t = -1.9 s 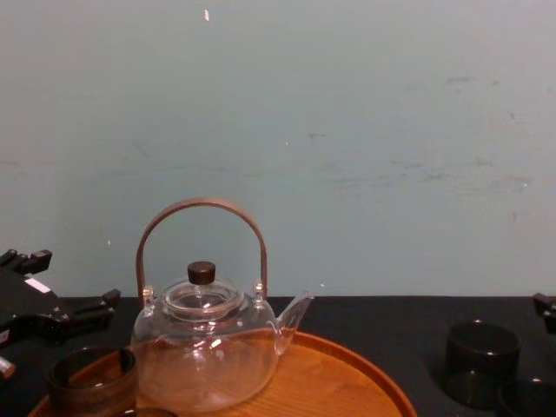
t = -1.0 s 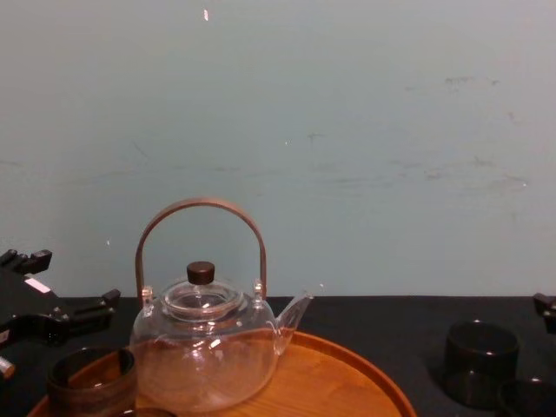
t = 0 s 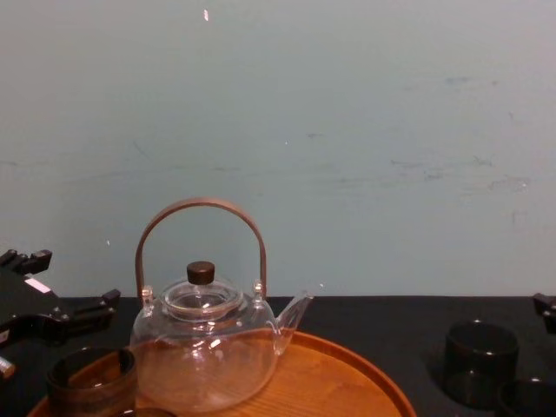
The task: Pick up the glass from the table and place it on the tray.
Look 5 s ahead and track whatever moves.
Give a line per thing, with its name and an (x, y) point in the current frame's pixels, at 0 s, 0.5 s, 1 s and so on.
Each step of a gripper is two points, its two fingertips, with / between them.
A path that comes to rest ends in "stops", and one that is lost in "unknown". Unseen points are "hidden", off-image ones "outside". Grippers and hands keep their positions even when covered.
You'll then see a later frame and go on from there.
smoky brown glass: (534, 415) (534, 415) (534, 415) (534, 415) (534, 415) (534, 415) (533, 415) (525, 415) (523, 415) stops
right gripper: (537, 302)/(554, 265) (544, 326)/(554, 287) (551, 361)/(554, 319) (545, 389)/(554, 351) (531, 407)/(554, 376) (517, 415)/(554, 395) (506, 415)/(554, 399) (499, 415)/(554, 398) (499, 415)/(554, 397) (499, 415)/(553, 396) (498, 415)/(552, 393)

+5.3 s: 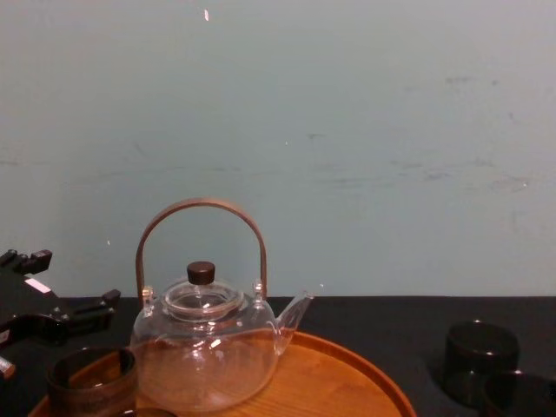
smoky brown glass: (520, 415) (480, 399) (421, 401) (378, 412) (348, 415) (314, 415) (281, 415) (264, 415) stops
right gripper: (498, 415)/(552, 389) (458, 412)/(511, 359) (397, 414)/(452, 356) (353, 415)/(408, 366) (323, 415)/(379, 372) (289, 415)/(345, 380) (258, 415)/(314, 389) (240, 415)/(295, 402) (238, 415)/(291, 408) (236, 415)/(294, 406) (243, 415)/(307, 381)

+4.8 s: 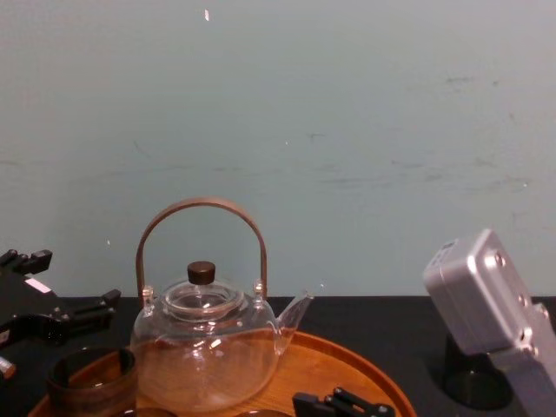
right gripper: (233, 415)/(296, 405) (257, 415)/(323, 346) (360, 352)/(421, 285) (520, 363)/(554, 302) outside (534, 361)/(554, 318) (485, 349)/(544, 320) (470, 340)/(528, 314) (457, 341)/(514, 316) (454, 348)/(510, 323) (453, 357)/(507, 331)

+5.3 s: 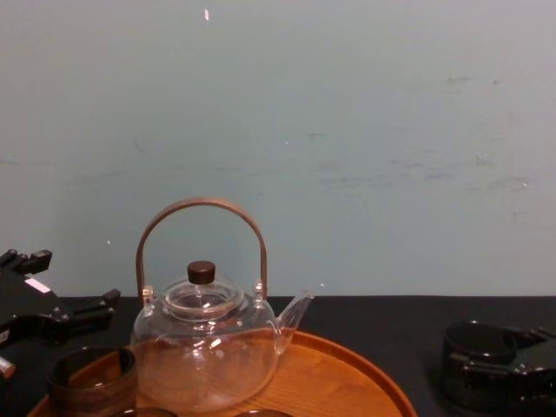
smoky brown glass: (478, 365) (478, 365) (478, 365) (478, 364) (478, 364) (480, 360) (472, 343) (434, 340) (391, 353) (363, 365) (345, 374)
right gripper: (452, 362)/(506, 336) (452, 367)/(509, 341) (452, 366)/(507, 341) (450, 365)/(503, 340) (449, 363)/(500, 339) (451, 360)/(503, 335) (442, 344)/(494, 318) (404, 344)/(456, 313) (361, 359)/(411, 323) (334, 371)/(384, 334) (316, 382)/(365, 342)

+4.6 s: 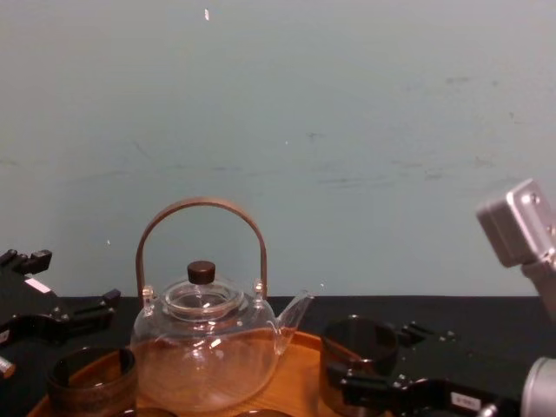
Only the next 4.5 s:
smoky brown glass: (358, 367) (341, 375) (341, 378) (339, 385) stops
right gripper: (330, 374)/(380, 335) (313, 384)/(361, 344) (312, 384)/(362, 344) (313, 381)/(367, 336) (329, 355)/(383, 309) (388, 313)/(445, 270) (500, 315)/(550, 274) (554, 336)/(554, 295) stops

